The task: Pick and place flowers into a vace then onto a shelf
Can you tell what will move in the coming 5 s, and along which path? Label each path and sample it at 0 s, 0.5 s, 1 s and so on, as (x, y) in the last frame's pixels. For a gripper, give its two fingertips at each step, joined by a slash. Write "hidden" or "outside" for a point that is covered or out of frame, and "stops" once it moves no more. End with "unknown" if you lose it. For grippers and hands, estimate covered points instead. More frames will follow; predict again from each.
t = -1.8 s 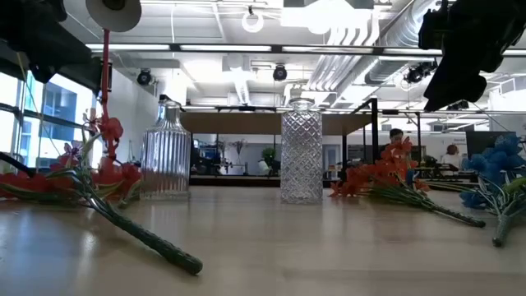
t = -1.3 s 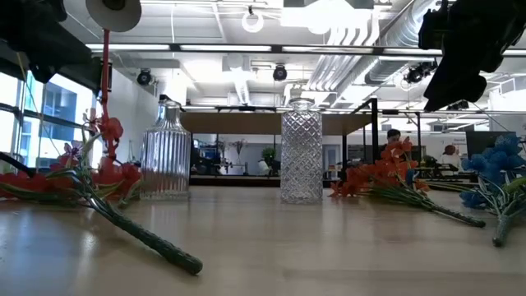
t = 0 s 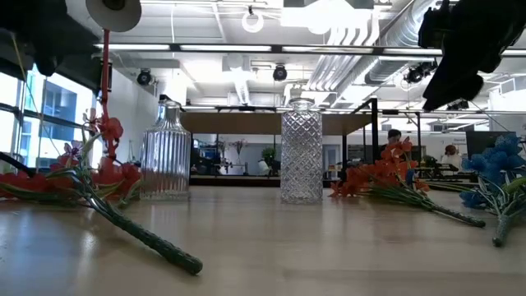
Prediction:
blue flower bunch: (499, 183) (499, 183) (499, 183) (499, 183) (499, 183) (499, 183) (499, 183) (501, 185) (500, 187) (498, 193) (486, 177)
robot's left gripper: (99, 41)/(99, 27) (109, 1)/outside (111, 3)/outside outside (106, 2)/outside (106, 11)/outside (107, 15)/outside (108, 18)/(107, 1) (109, 19)/(109, 3) stops
robot's right gripper: (422, 99)/(421, 110) (367, 43)/(376, 65) (406, 44)/(396, 72) outside/(492, 158) (517, 148)/outside (495, 162)/(514, 171) outside/(506, 182) outside/(509, 220) outside/(512, 236) outside/(524, 243) (499, 176)/(499, 176)

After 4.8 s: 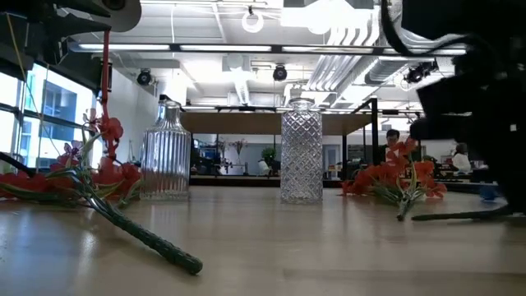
blue flower bunch: (496, 197) (470, 146) (444, 95) (376, 25) (301, 12) hidden hidden (360, 15) hidden hidden hidden
robot's left gripper: (109, 20)/(109, 4) (109, 21)/(109, 5) (109, 21)/(109, 5) (109, 21)/(109, 5) (108, 18)/(107, 1) (108, 18)/(107, 1) (108, 17)/outside (109, 18)/(108, 1) (106, 16)/outside (98, 13)/outside (97, 12)/outside
robot's right gripper: (521, 213)/(520, 213) (507, 119)/(507, 119) (326, 54)/(326, 54) outside outside outside (323, 12)/(323, 12) outside outside outside outside

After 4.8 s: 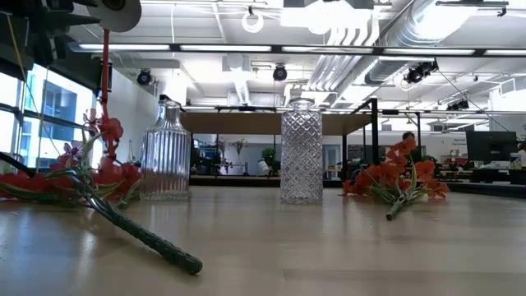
blue flower bunch: hidden hidden (78, 115) (90, 177) (90, 173) (137, 184) (156, 189) (158, 191) (164, 206) (161, 206) (108, 196)
robot's left gripper: (97, 13)/outside (96, 12)/outside (97, 13)/outside (97, 14)/outside (95, 18)/outside (94, 21)/(93, 1) (96, 21)/(96, 3) (100, 24)/(100, 6) stops
robot's right gripper: outside outside (195, 3)/(195, 7) (155, 71)/(166, 107) (169, 148)/(191, 184) (296, 43)/(287, 58) (215, 124)/(194, 113) (203, 174)/(171, 157) (179, 201)/(151, 184) (185, 227)/(162, 214) (204, 228)/(202, 227)

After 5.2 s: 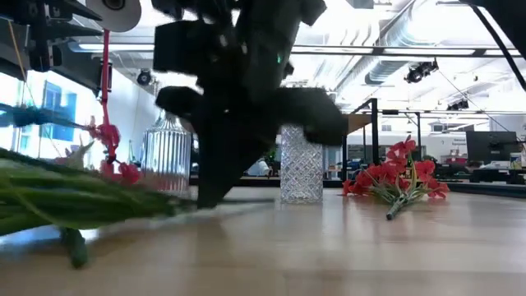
blue flower bunch: (74, 189) (90, 37) (154, 28) (217, 20) (278, 14) (318, 19) (315, 28) (289, 28) (294, 37) (298, 46) (298, 56)
robot's right gripper: (202, 202)/(201, 202) (166, 67)/(166, 67) outside outside (266, 11)/(266, 11) (324, 14)/(324, 14) (316, 40)/(316, 40) (285, 26)/(285, 26) (290, 34)/(290, 34) (299, 54)/(299, 54) (293, 71)/(298, 73)

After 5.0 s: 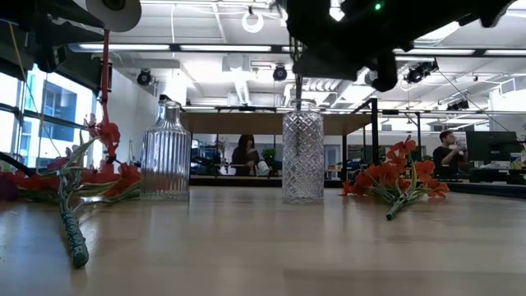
blue flower bunch: (298, 56) (285, 59) stops
robot's left gripper: (103, 31)/(102, 15) (103, 31)/(102, 15) (103, 31)/(102, 15) (103, 31)/(102, 15) (102, 31)/(102, 15) (102, 31)/(102, 15) (104, 33)/(104, 18) (104, 33)/(104, 17) (99, 33)/(97, 16) (96, 36)/(95, 20) (96, 39)/(94, 23)
robot's right gripper: (293, 71)/(298, 73) (284, 69)/(293, 75) (298, 53)/(308, 62) (280, 68)/(289, 82) (450, 209)/(460, 220) (384, 121)/(395, 135) outside outside outside (479, 47)/(504, 59) (406, 174)/(433, 180)

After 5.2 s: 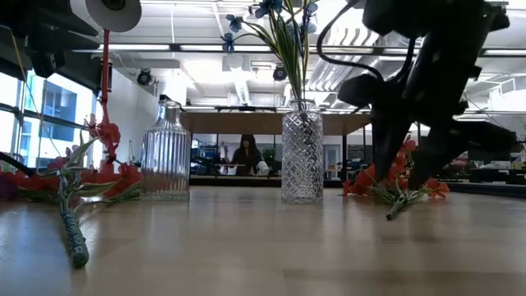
blue flower bunch: (288, 61) (288, 61) (288, 61) (289, 61) (289, 62) (289, 62) (289, 62) (289, 62) (287, 58) (285, 53) (300, 53)
orange-red flower bunch: (396, 180) (401, 176) (391, 145) (376, 104) (354, 51) (339, 10) (350, 21) (351, 32) (329, 26) (307, 21) (315, 37)
robot's right gripper: (378, 182)/(406, 192) (393, 212)/(421, 215) (444, 212)/(447, 212) (408, 119)/(409, 119) (354, 48)/(354, 48) outside (353, 24)/(353, 25) (343, 49)/(343, 49) (314, 31)/(314, 31) (301, 32)/(302, 33) (302, 57)/(303, 58)

